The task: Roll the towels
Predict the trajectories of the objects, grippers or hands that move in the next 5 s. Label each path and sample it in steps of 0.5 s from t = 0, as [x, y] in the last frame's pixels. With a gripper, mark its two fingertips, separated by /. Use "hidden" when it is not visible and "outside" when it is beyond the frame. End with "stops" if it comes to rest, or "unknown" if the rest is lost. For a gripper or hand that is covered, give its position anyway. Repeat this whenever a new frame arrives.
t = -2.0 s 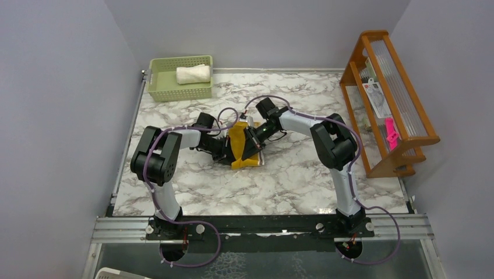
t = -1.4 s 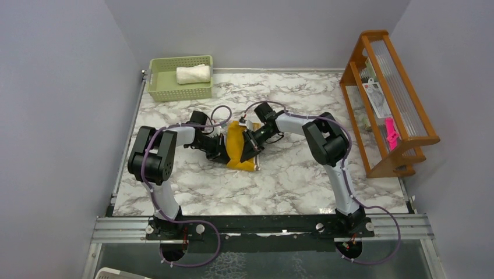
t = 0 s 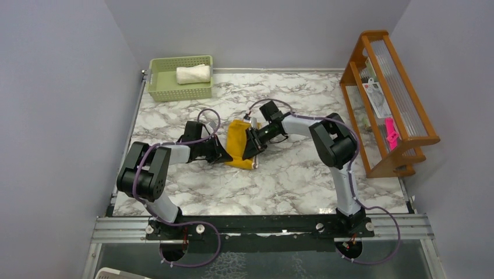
robot's left gripper: [231, 159]/[231, 158] [231, 158]/[231, 158] [231, 158]/[231, 158] [228, 156]/[228, 156] [228, 155]/[228, 155] [228, 155]/[228, 155] [228, 155]/[228, 155] [228, 155]/[228, 155] [228, 155]/[228, 155] [224, 154]/[224, 153] [210, 127]/[210, 127]
robot's right gripper: [243, 158]/[245, 158] [233, 153]/[233, 152] [241, 165]/[242, 164] [254, 163]/[254, 163] [239, 168]/[244, 156] [242, 174]/[242, 159] [241, 172]/[240, 161] [239, 168]/[238, 156] [240, 161]/[240, 154] [237, 158]/[237, 157] [245, 159]/[245, 158]

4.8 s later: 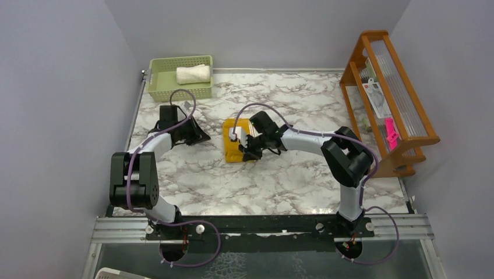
robot's left gripper: [211, 138]/[211, 138] [217, 132]/[217, 132] [227, 140]/[227, 140] [232, 140]/[232, 140] [238, 142]/[238, 142] [227, 129]/[228, 128] [233, 139]/[234, 139] [240, 150]/[240, 150] [236, 158]/[236, 158] [234, 154]/[234, 154] [233, 154]/[233, 153]

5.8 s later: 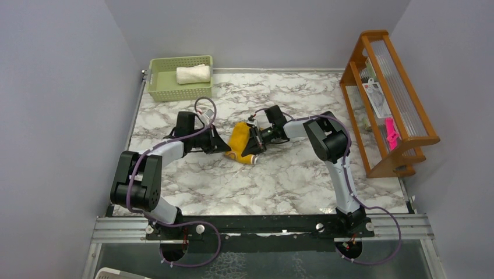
robot's right gripper: [243, 156]/[243, 157] [243, 156]/[243, 157] [243, 156]/[243, 157] [243, 156]/[243, 157] [242, 153]/[245, 156] [247, 141]/[256, 141] [260, 152]/[269, 135] [247, 162]/[248, 144] [246, 159]/[247, 147] [250, 159]/[251, 154] [254, 164]/[256, 152]

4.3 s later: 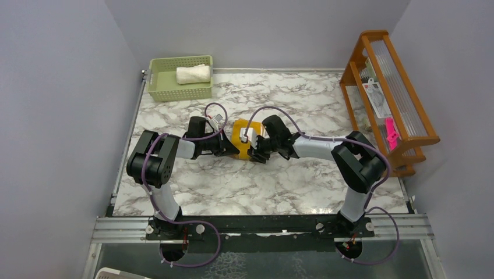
robot's left gripper: [239, 152]/[239, 152] [239, 152]/[239, 152] [239, 152]/[239, 152] [239, 152]/[239, 152] [238, 152]/[239, 152] [238, 152]/[238, 152] [238, 152]/[238, 152] [238, 152]/[238, 152] [238, 151]/[238, 151] [233, 150]/[233, 150] [219, 131]/[219, 131]
robot's right gripper: [250, 160]/[251, 152] [250, 162]/[252, 152] [251, 162]/[253, 149] [245, 162]/[245, 157] [248, 165]/[249, 163] [251, 140]/[263, 119] [249, 168]/[250, 147] [247, 165]/[245, 150] [246, 159]/[245, 151] [245, 154]/[245, 153] [245, 157]/[245, 156]

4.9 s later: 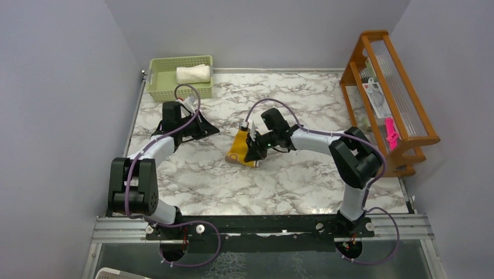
yellow towel: [245, 147] [252, 140] [252, 142] [254, 141] [255, 141] [256, 140] [256, 139] [256, 139] [256, 139] [258, 144] [260, 148]
robot's left gripper: [219, 130]/[219, 130] [220, 138]/[221, 138] [238, 143]/[238, 143] [244, 137]/[245, 137] [247, 138]/[248, 138] [249, 139]/[249, 139] [249, 139]/[249, 138] [249, 139]/[249, 138] [248, 138]/[248, 138] [246, 136]/[246, 136] [230, 116]/[230, 116]
robot's right gripper: [245, 159]/[245, 158] [250, 145]/[251, 145] [254, 147]/[254, 147] [255, 147]/[256, 147] [255, 147]/[256, 147] [252, 138]/[260, 140] [274, 118]/[291, 110] [250, 145]/[259, 122] [252, 160]/[252, 143] [251, 145]/[251, 143] [250, 148]/[251, 147]

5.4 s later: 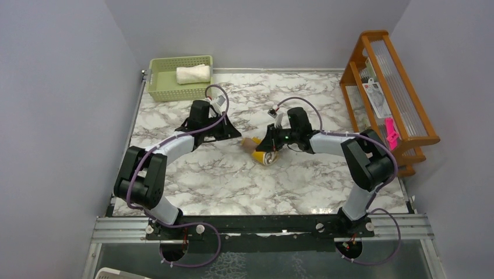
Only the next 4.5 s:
robot's left gripper: [240, 134]/[240, 134] [240, 143]/[242, 142] [241, 154]/[252, 146] [255, 154]/[262, 146] [258, 151]/[261, 148] [256, 144]/[260, 143] [255, 144]/[259, 143] [254, 144]/[258, 144] [249, 145]/[257, 141] [251, 148]/[256, 143]
robot's right gripper: [256, 149]/[257, 149] [263, 151]/[264, 152] [266, 153]/[266, 154] [266, 152]/[266, 153] [265, 149]/[266, 150] [263, 134]/[270, 134] [263, 146]/[274, 140] [261, 154]/[270, 148] [259, 151]/[260, 150] [252, 157]/[253, 156]

